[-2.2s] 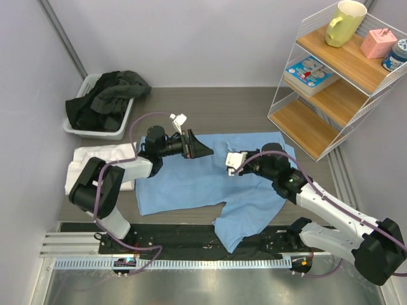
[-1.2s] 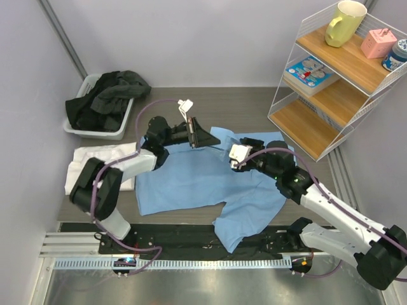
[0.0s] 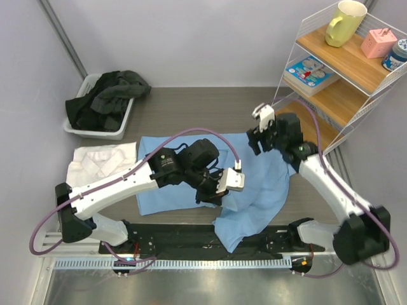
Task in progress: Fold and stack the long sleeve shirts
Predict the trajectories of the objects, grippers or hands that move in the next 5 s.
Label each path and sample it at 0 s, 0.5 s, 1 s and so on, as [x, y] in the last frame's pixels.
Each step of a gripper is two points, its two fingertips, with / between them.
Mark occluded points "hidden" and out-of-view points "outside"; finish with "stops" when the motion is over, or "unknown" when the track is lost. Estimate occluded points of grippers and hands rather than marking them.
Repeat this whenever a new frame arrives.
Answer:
robot's left gripper: [222, 205]/[222, 205] [245, 188]/[245, 188] [225, 144]/[225, 144] [190, 147]/[191, 148] [184, 152]/[189, 152] [188, 159]/[193, 158] [192, 154]/[192, 154] [181, 145]/[181, 145] [173, 145]/[173, 145] [167, 151]/[168, 151] [161, 152]/[162, 152]
robot's right gripper: [249, 144]/[263, 134] [234, 144]/[236, 143] [235, 160]/[242, 157] [250, 155]/[260, 149] [252, 160]/[262, 154] [254, 171]/[264, 166] [254, 171]/[264, 166] [254, 164]/[264, 158] [255, 158]/[260, 155] [257, 155]/[260, 153] [255, 151]/[257, 150]

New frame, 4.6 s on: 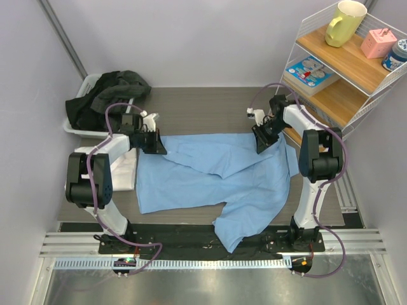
light blue long sleeve shirt: [220, 179] [220, 179] [220, 179] [220, 172] [220, 163] stops
robot's left gripper: [166, 152]/[166, 152] [161, 153]/[161, 153] [151, 151]/[162, 154] [152, 167]/[162, 171] [153, 155]/[163, 160] [154, 174]/[162, 184] [151, 192]/[155, 205] [151, 188]/[152, 195] [149, 193]/[149, 194] [149, 187]/[150, 197] [149, 187]/[149, 188]
robot's right gripper: [257, 153]/[259, 152] [255, 151]/[258, 149] [259, 151]/[266, 146] [261, 167]/[268, 162] [257, 152]/[265, 145] [258, 215]/[258, 197] [254, 208]/[254, 206] [256, 201]/[256, 201] [260, 195]/[260, 195] stops

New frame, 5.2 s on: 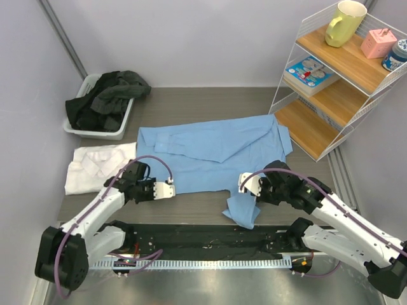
robot's left gripper: [149, 194]/[149, 194] [150, 188]/[150, 188] [153, 168]/[153, 168] [149, 152]/[152, 159] [142, 173]/[148, 180] [145, 177]/[145, 177] [137, 173]/[139, 176] [138, 172]/[142, 177] [135, 177]/[135, 177] [134, 167]/[140, 175] [168, 157]/[174, 168]
robot's right gripper: [261, 194]/[261, 194] [262, 171]/[262, 170] [257, 133]/[257, 133] [254, 129]/[254, 128] [253, 131]/[253, 131] [254, 132]/[254, 132] [253, 132]/[253, 131] [251, 133]/[251, 133] [252, 134]/[252, 134] [251, 134]/[251, 134] [259, 136]/[266, 126]

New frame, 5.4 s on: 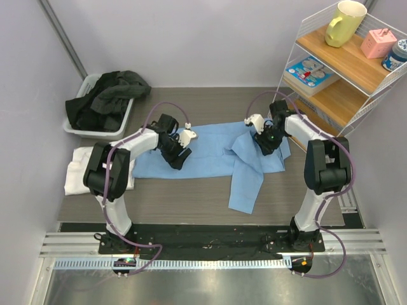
robot's left gripper: [174, 160]/[181, 168] [174, 163]/[179, 171] [199, 156]/[195, 178] [247, 205]/[229, 213] [237, 212]/[232, 215] [240, 199]/[240, 200] [230, 113]/[230, 114] [229, 108]/[229, 108] [228, 108]/[233, 105] [191, 103]/[200, 122] [219, 129]/[221, 153]
robot's right gripper: [264, 154]/[268, 150] [267, 170]/[271, 165] [266, 165]/[276, 155] [277, 163]/[291, 156] [279, 163]/[293, 158] [279, 155]/[293, 149] [279, 131]/[294, 123] [242, 134]/[254, 122] [244, 124]/[244, 124] [244, 128]/[244, 127] [232, 145]/[232, 145]

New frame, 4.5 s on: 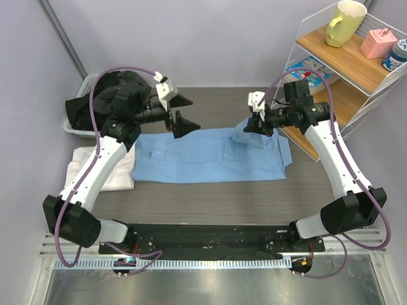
robot's left gripper: [193, 104]/[200, 125] [222, 130]/[224, 154] [239, 142]/[239, 149] [227, 126]/[228, 127] [215, 112]/[216, 112] [216, 116]/[216, 116] [217, 119]/[219, 116] [168, 113]/[183, 107] [192, 129]/[204, 147] [220, 131]/[233, 150] [227, 127]/[227, 127]
robot's right gripper: [243, 129]/[243, 129] [232, 145]/[232, 145] [233, 147]/[232, 146] [251, 132]/[263, 116] [232, 137]/[242, 123] [218, 135]/[228, 118] [223, 126]/[223, 126] [229, 119]/[230, 119] [231, 121]/[231, 121] [234, 114]/[234, 114] [234, 117]/[235, 117]

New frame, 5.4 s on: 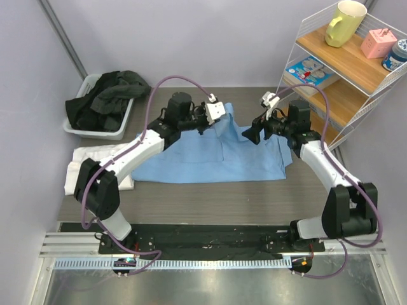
robot's left gripper: [221, 120]/[221, 121] [219, 139]/[219, 140] [217, 143]/[217, 143] [203, 124]/[208, 141] [204, 122]/[209, 139] [218, 101]/[218, 102] [215, 91]/[215, 91] [212, 104]/[212, 105] [206, 136]/[206, 137] [177, 157]/[177, 158] [166, 157]/[166, 158]
robot's right gripper: [242, 133]/[253, 121] [230, 143]/[235, 120] [220, 149]/[220, 133] [217, 134]/[217, 134] [217, 129]/[217, 128] [228, 121]/[237, 107] [245, 136]/[248, 132] [248, 147]/[249, 146] [255, 155]/[257, 154] [262, 157]/[263, 156] [264, 158]/[265, 158]

